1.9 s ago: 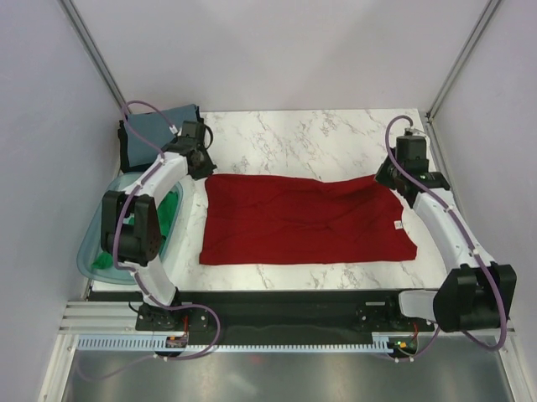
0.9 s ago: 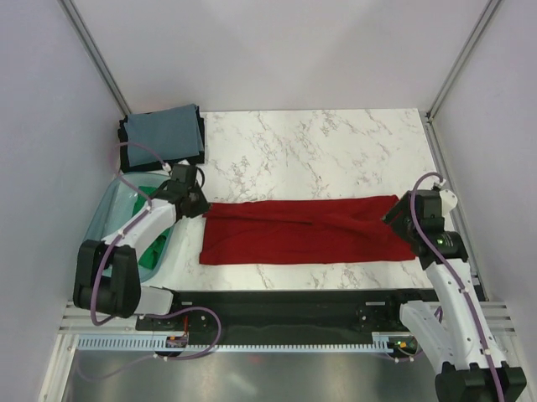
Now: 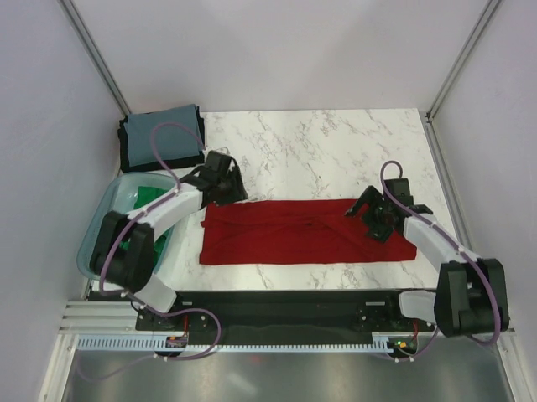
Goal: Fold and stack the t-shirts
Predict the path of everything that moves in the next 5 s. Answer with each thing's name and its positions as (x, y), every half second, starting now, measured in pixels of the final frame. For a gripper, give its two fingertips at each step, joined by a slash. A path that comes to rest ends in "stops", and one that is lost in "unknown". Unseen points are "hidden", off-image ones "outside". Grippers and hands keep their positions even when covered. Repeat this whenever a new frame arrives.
red t-shirt: (306, 232) (302, 224) (301, 206) (300, 201) (300, 201) (300, 201) (300, 201) (298, 202) (296, 205) (294, 192) (293, 187)
robot's left gripper: (234, 200)/(247, 197) (247, 239)/(259, 236) (289, 253)/(301, 251) (278, 242)/(290, 241) (256, 268)/(268, 265) (268, 276)/(278, 274) (275, 275)/(275, 275) (286, 261)/(286, 261) (269, 280)/(269, 280) (262, 224)/(262, 224) (256, 200)/(256, 200)
robot's right gripper: (346, 215)/(365, 233) (342, 182)/(358, 200) (289, 132)/(305, 144) (287, 127)/(303, 139) (324, 169)/(345, 181) (332, 263)/(352, 271) (337, 272)/(340, 273) (338, 252)/(338, 252) (345, 264)/(345, 264) (335, 215)/(335, 215) (330, 190)/(330, 190)

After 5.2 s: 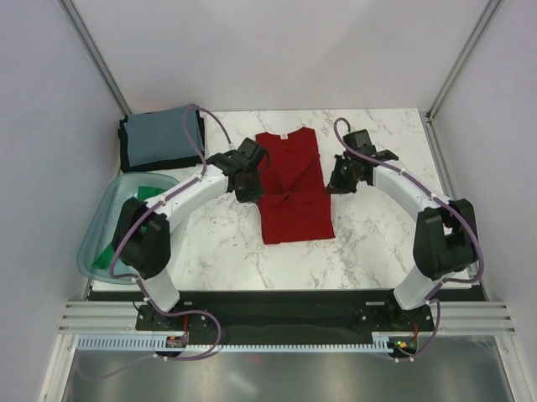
red t-shirt: (293, 187) (294, 184) (294, 184) (294, 184) (294, 184) (293, 185) (293, 187) (294, 199) (295, 214) (293, 204) (290, 197)
robot's left gripper: (257, 200)/(257, 200) (257, 188)/(263, 186) (249, 178)/(256, 175) (252, 236)/(267, 232) (261, 235)/(272, 232) (266, 236)/(271, 234) (269, 235)/(269, 235) (271, 239)/(271, 239) (265, 250)/(265, 250) (256, 212)/(256, 212) (251, 185)/(251, 185)
robot's right gripper: (328, 191)/(328, 191) (320, 179)/(330, 183) (321, 157)/(339, 166) (326, 222)/(346, 231) (328, 227)/(338, 231) (329, 228)/(333, 230) (330, 229)/(330, 229) (338, 232)/(338, 232) (349, 237)/(349, 237) (340, 200)/(340, 200) (326, 171)/(326, 171)

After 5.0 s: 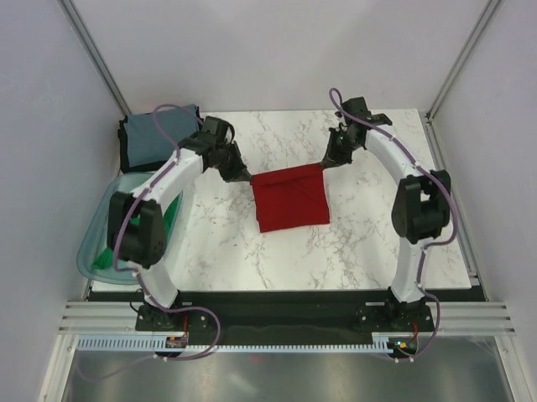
red t-shirt: (290, 197) (290, 189) (289, 189) (290, 189) (289, 188) (277, 178) (232, 145) (199, 126) (177, 111) (176, 115) (171, 127)
robot's left gripper: (251, 179)/(251, 179) (237, 176)/(247, 170) (234, 193)/(252, 182) (251, 181)/(263, 171) (269, 174)/(269, 174) (251, 149)/(251, 149) (211, 105)/(211, 105) (186, 93)/(186, 93) (165, 79)/(165, 79) (163, 85)/(163, 85) (155, 97)/(155, 97)
robot's right gripper: (323, 166)/(323, 166) (317, 161)/(340, 171) (329, 215)/(353, 222) (325, 218)/(348, 224) (322, 223)/(345, 229) (323, 219)/(345, 224) (324, 225)/(345, 230) (324, 227)/(345, 231) (324, 233)/(344, 237) (323, 238)/(344, 243) (320, 236)/(339, 242)

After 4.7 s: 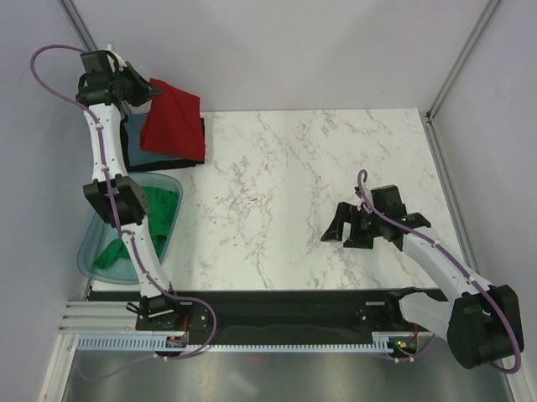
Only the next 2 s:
red t-shirt: (173, 121) (171, 131) (169, 135) stops
robot's left gripper: (160, 91)/(160, 91) (153, 102)/(153, 102) (126, 134)/(143, 122) (110, 111)/(132, 94) (150, 173)/(172, 155)
robot's right gripper: (322, 239)/(343, 244) (319, 239)/(339, 245) (317, 246)/(336, 253) (315, 245)/(334, 250) (318, 244)/(338, 249)

